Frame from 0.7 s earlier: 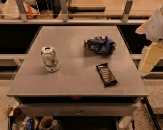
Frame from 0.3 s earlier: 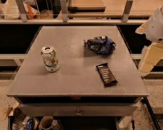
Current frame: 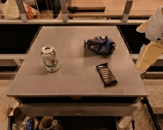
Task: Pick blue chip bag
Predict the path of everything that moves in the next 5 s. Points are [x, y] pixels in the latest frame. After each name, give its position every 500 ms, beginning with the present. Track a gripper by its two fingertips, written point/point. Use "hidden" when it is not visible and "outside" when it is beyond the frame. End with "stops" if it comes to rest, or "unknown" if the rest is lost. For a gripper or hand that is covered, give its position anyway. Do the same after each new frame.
blue chip bag: [100, 45] [100, 45] [100, 45] [100, 45] [100, 45] [100, 45] [100, 45] [100, 45] [100, 44] [101, 36] [102, 26]
robot gripper with yellow fingers: [139, 72]/[137, 30] [131, 61]/[141, 26] [124, 52]/[138, 22] [117, 46]/[132, 20] [110, 44]/[126, 20] [104, 48]/[119, 26] [101, 52]/[114, 32] [100, 51]/[109, 36] [102, 45]/[105, 40] [103, 37]/[106, 32] [106, 27]/[108, 22]

